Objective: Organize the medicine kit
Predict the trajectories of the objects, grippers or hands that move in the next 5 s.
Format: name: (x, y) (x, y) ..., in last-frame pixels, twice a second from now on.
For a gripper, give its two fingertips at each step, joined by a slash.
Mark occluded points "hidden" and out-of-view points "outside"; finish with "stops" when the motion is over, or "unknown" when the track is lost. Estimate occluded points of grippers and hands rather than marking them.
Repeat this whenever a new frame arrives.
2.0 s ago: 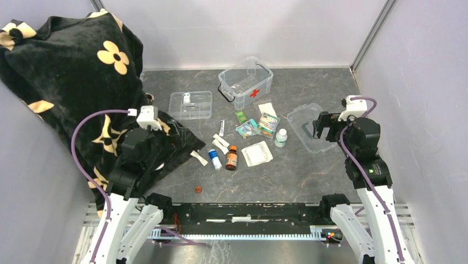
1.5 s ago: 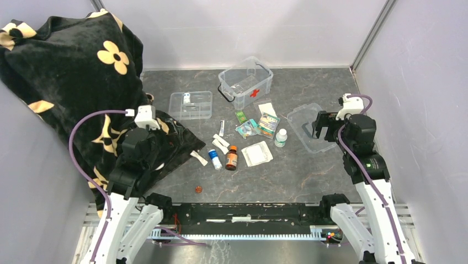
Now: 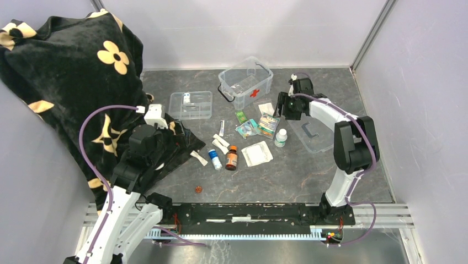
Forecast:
green and orange packet: (268, 125) (267, 125) (262, 109) (256, 89) (249, 70) (238, 78) (241, 88) stops
robot's right gripper: (275, 116)/(286, 118) (271, 124)/(280, 126) (276, 124)/(276, 124) (281, 103)/(281, 103) (256, 68)/(256, 68) (243, 73)/(244, 72) (245, 84)/(251, 79) (267, 84)/(278, 80) (271, 108)/(281, 105) stops

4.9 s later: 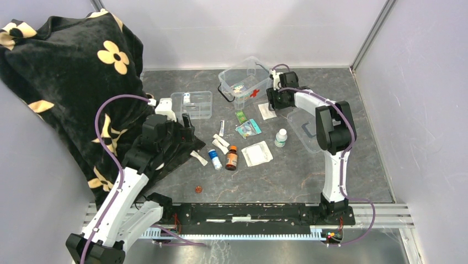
small white gauze packet: (267, 111) (269, 111) (268, 114) (274, 98) (261, 90) (248, 83) (239, 81) (238, 90) (238, 90) (238, 90) hidden
robot's left gripper: (172, 128)/(193, 127) (172, 128)/(193, 127) (172, 128)/(193, 127) (172, 128)/(193, 127) (172, 128)/(193, 127) (173, 128)/(194, 128) (173, 129)/(194, 128) (176, 126)/(197, 126) (219, 133)/(235, 136) (236, 117)/(249, 123) (237, 121)/(248, 125)
robot's right gripper: (270, 108)/(279, 106) (274, 108)/(276, 107) (275, 109)/(275, 109) (281, 93)/(281, 93) (279, 78)/(279, 78) (252, 68)/(252, 68) (244, 71)/(249, 69) (278, 84)/(288, 82) (287, 129)/(298, 128) (291, 139)/(303, 136) (292, 144)/(304, 141)

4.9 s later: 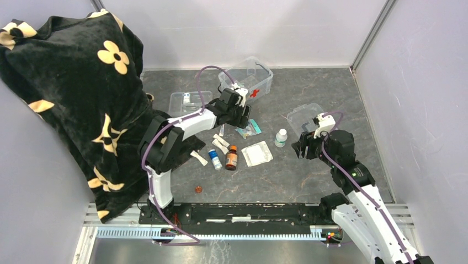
teal packet: (248, 129) (249, 128) (252, 121) (244, 88) (241, 70) (245, 76) (249, 82) stops
large white gauze packet: (257, 154) (257, 154) (257, 154) (257, 154) (257, 154) (257, 154) (257, 154) (257, 154) (257, 154) (258, 154) (262, 145)
robot's left gripper: (236, 120)/(248, 124) (241, 125)/(246, 127) (245, 124)/(245, 124) (242, 87)/(242, 87) (236, 67)/(240, 66) (227, 82)/(237, 80) (248, 142)/(256, 146) (250, 143)/(257, 147) (248, 144)/(255, 149) (251, 148)/(253, 149) (255, 143)/(255, 143)
robot's right gripper: (292, 144)/(304, 140) (292, 146)/(303, 143) (293, 146)/(304, 143) (294, 148)/(306, 145) (297, 150)/(309, 147) (300, 150)/(313, 147) (301, 152)/(314, 149) stops

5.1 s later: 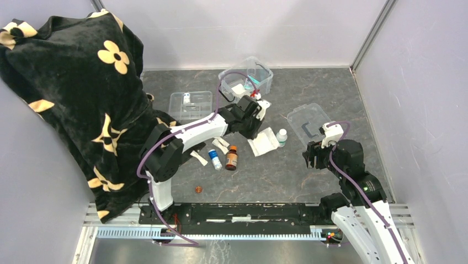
large white gauze packet: (263, 141) (254, 77) (249, 82) (244, 87) stops
brown bottle with orange cap: (232, 158) (232, 158) (232, 158) (232, 158) (232, 158) (232, 158) (232, 158) (232, 158) (232, 157) (235, 157) (242, 158)
robot's left gripper: (256, 136)/(256, 136) (244, 76)/(244, 76) (241, 69)/(241, 69) (234, 73)/(243, 77) (215, 87)/(226, 87) (191, 131)/(203, 127) (193, 144)/(204, 141) (195, 147)/(207, 143) (198, 150)/(210, 146) (201, 154)/(212, 151) (209, 162)/(220, 160)
robot's right gripper: (303, 153)/(317, 148) (303, 153)/(317, 149) (303, 154)/(317, 150) (302, 154)/(316, 150) (301, 154)/(315, 150) (285, 146)/(296, 146) (253, 154)/(264, 151) (233, 154)/(247, 153) (229, 157)/(242, 158) (230, 157)/(238, 157) (239, 159)/(247, 159)

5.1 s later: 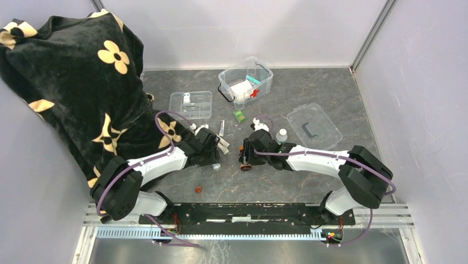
blue and white bottle: (214, 160) (217, 151) (226, 126) (238, 102) (247, 87) (247, 89) hidden hidden hidden hidden (257, 89)
brown bottle with orange cap: (244, 158) (251, 161) (254, 162) (258, 163) (261, 164) (256, 149) (243, 107) (232, 73) (234, 79) (235, 85) (234, 90)
robot's left gripper: (209, 162)/(220, 160) (215, 152)/(221, 151) (228, 105)/(235, 103) (234, 76)/(240, 75) (236, 74)/(249, 73) (228, 82)/(240, 80) (200, 106)/(215, 105) (190, 130)/(204, 130) (188, 133)/(203, 133) stops
robot's right gripper: (241, 159)/(249, 159) (248, 163)/(256, 162) (252, 166)/(260, 164) (255, 167)/(263, 165) (258, 168)/(265, 166) (256, 159)/(263, 155) (248, 104)/(256, 100) (232, 74)/(238, 69) (238, 82)/(244, 77) (235, 81)/(242, 75) (240, 54)/(257, 43)

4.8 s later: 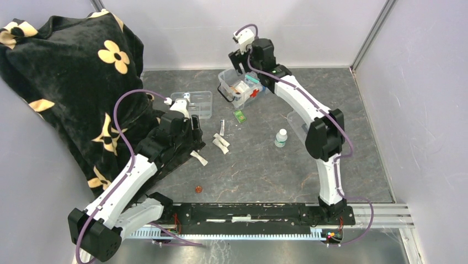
white bottle with green label: (281, 138) (281, 138) (281, 138) (281, 138) (280, 138) (265, 142) (253, 147) (250, 148) (251, 144) (251, 142) (252, 140)
robot's left gripper: (186, 132)/(201, 132) (187, 134)/(201, 133) (187, 137)/(201, 134) (186, 138)/(201, 135) (186, 138)/(201, 135) (195, 137)/(210, 137) (218, 142)/(235, 151) (234, 146)/(249, 160) (237, 143)/(251, 156) (241, 145)/(250, 152) (240, 142)/(249, 149)
robot's right gripper: (236, 63)/(250, 53) (256, 86)/(273, 79) (276, 128)/(295, 123) (273, 137)/(291, 132) (275, 139)/(287, 136) (265, 142)/(273, 139) (250, 148)/(255, 145) (246, 147)/(250, 146) (246, 145)/(250, 145) (246, 145)/(250, 144) (251, 129)/(259, 129)

